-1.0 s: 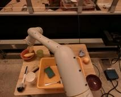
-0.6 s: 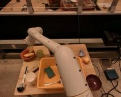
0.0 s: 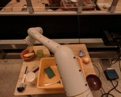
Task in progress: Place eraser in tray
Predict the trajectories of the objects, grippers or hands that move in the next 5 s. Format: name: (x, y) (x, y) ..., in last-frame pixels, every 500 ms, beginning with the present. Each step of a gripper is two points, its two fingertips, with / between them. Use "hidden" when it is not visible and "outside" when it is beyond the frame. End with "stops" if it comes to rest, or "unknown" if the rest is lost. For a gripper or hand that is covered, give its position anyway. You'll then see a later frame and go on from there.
robot's right gripper: (29, 52)/(23, 42) (29, 52)/(23, 42) (30, 51)/(23, 42) (28, 52)/(20, 43) (28, 54)/(20, 46) (30, 59)/(21, 51) (33, 65)/(25, 56) (33, 66)/(25, 58) (35, 69)/(27, 61) (36, 71)/(27, 64) (34, 70)/(30, 67)

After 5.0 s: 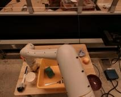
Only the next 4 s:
whiteboard eraser with black felt: (35, 68) (35, 68) (35, 61) (35, 57) (35, 52) (44, 56) (56, 64) (59, 68) (63, 71)
robot's right gripper: (34, 70)/(30, 67) (33, 68)/(33, 68) (33, 61)/(32, 60) (32, 56)/(31, 55) (33, 52)/(33, 51) (41, 56)/(41, 55) (54, 62)/(53, 61) (58, 70)/(58, 68) (61, 73)/(60, 64)

